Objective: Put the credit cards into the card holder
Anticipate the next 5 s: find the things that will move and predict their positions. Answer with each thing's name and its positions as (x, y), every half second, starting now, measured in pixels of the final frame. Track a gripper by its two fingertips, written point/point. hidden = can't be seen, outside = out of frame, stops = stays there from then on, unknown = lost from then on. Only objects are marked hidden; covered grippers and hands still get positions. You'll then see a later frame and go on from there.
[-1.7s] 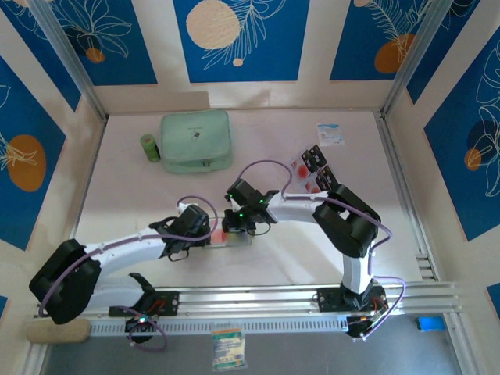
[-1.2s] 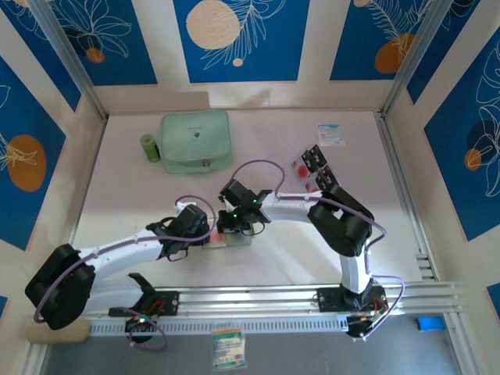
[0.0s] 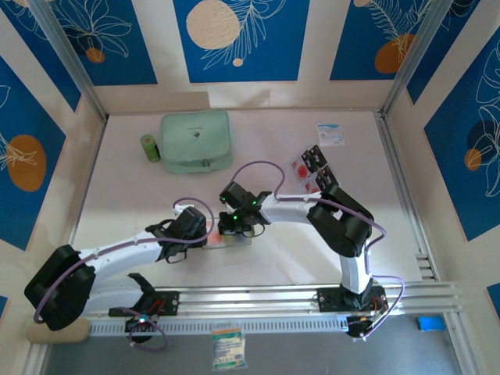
robot's left gripper: (186, 235)/(200, 233) (178, 233)/(201, 231) (176, 228)/(200, 225) (178, 228)/(203, 225) (184, 230)/(207, 228) (185, 230)/(207, 227) (185, 229)/(208, 226) (190, 223)/(212, 220) (200, 221)/(222, 219) (203, 225)/(224, 224) (203, 225)/(225, 225)
robot's right gripper: (223, 232)/(223, 232) (222, 232)/(222, 231) (221, 231)/(221, 231) (221, 231)/(221, 231) (224, 229)/(224, 229) (224, 231)/(225, 231) (221, 231)/(222, 231) (227, 222)/(228, 222) (242, 220)/(242, 220) (242, 220)/(242, 220) (239, 223)/(239, 223)

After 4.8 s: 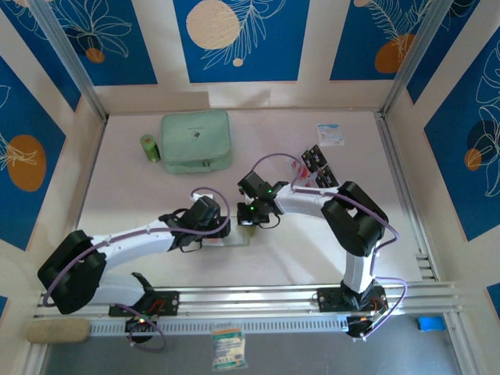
robot's left gripper: (203, 225)/(225, 225) (203, 226)/(225, 226) (205, 228)/(222, 229) (205, 228)/(222, 229) (204, 228)/(222, 229) (200, 226)/(222, 226) (184, 222)/(210, 221) (176, 223)/(203, 221) (181, 226)/(206, 224) (183, 233)/(208, 231) (183, 235)/(208, 234)
robot's right gripper: (242, 222)/(242, 222) (236, 223)/(237, 223) (236, 223)/(236, 223) (235, 220)/(241, 221) (231, 221)/(238, 223) (227, 218)/(235, 220) (214, 215)/(226, 218) (202, 218)/(215, 221) (203, 219)/(215, 222) (203, 220)/(215, 224) (210, 207)/(222, 211)

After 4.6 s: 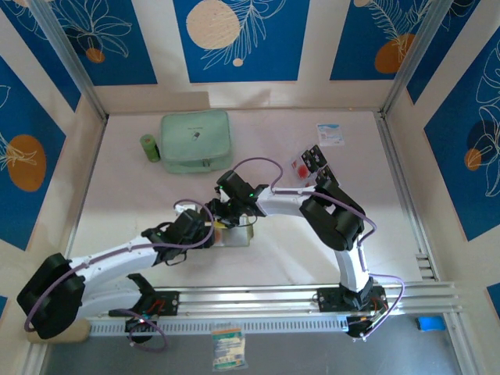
black credit card: (309, 162) hidden hidden hidden (309, 162) (308, 162) (305, 164) (296, 170) (259, 200) (227, 228) (227, 227)
robot's right gripper: (202, 220)/(214, 224) (216, 202)/(227, 206) (288, 180)/(301, 182) (325, 177)/(334, 178) (325, 177)/(331, 177) (324, 180)/(327, 180) (322, 179)/(322, 179) (309, 164)/(309, 164) (251, 209)/(252, 209) (233, 223)/(234, 223) (235, 222)/(235, 222)

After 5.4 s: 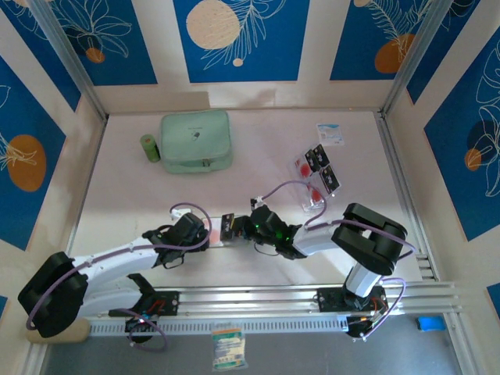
black credit card: (227, 227) (227, 229) (226, 230) (225, 231) (226, 232) (224, 233) (218, 233) (216, 234) (216, 233) (212, 233) (210, 234)
robot's left gripper: (177, 238)/(201, 236) (177, 239)/(201, 236) (177, 238)/(201, 236) (177, 238)/(201, 236) (177, 238)/(201, 236) (177, 238)/(201, 236) (177, 238)/(201, 236) (177, 238)/(202, 235) (171, 233)/(195, 227) (173, 238)/(194, 231) (173, 238)/(195, 231)
robot's right gripper: (234, 223)/(234, 223) (234, 224)/(234, 224) (233, 226)/(234, 226) (234, 227)/(234, 227) (235, 229)/(235, 229) (235, 229)/(235, 230) (229, 229)/(229, 229) (221, 229)/(228, 230) (225, 224)/(227, 224) (219, 230)/(220, 230) (214, 230)/(215, 230)

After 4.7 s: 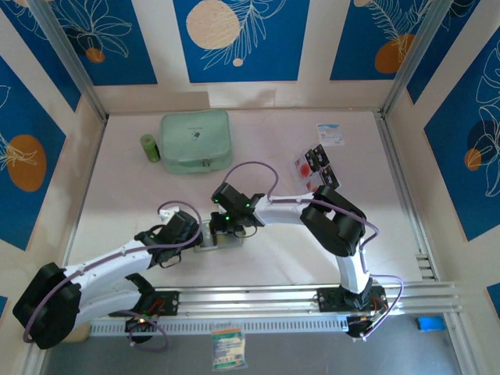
green card holder with clear sleeves: (219, 234) (219, 234) (219, 234) (224, 233) (235, 233) (239, 233) stops
black credit card: (209, 234) (210, 234) (210, 234) (214, 233) (225, 232) stops
robot's left gripper: (173, 238)/(194, 232) (173, 238)/(196, 231) (175, 229)/(202, 223) (178, 225)/(206, 221) (182, 228)/(209, 225) (186, 228)/(212, 225) stops
robot's right gripper: (214, 230)/(214, 230) (221, 219)/(224, 219) (244, 221)/(254, 220) (251, 225)/(252, 225) (269, 227)/(273, 226) (262, 220)/(262, 220) (241, 226)/(241, 226) (238, 227)/(239, 227) stops

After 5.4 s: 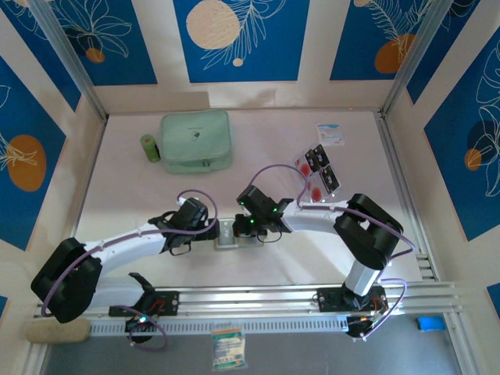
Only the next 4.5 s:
robot's left gripper: (186, 229)/(213, 227) (186, 229)/(213, 227) (186, 229)/(213, 227) (186, 228)/(213, 226) (187, 227)/(214, 224) (187, 226)/(214, 224) (187, 226)/(214, 224) (188, 227)/(214, 224) (191, 224)/(218, 222) (203, 229)/(230, 228)
robot's right gripper: (236, 232)/(237, 232) (235, 234)/(235, 234) (233, 233)/(233, 233) (236, 224)/(236, 224) (238, 223)/(238, 223) (236, 225)/(236, 225) (234, 226)/(235, 226) (234, 225)/(234, 225) (245, 214)/(246, 214) (257, 214)/(259, 214)

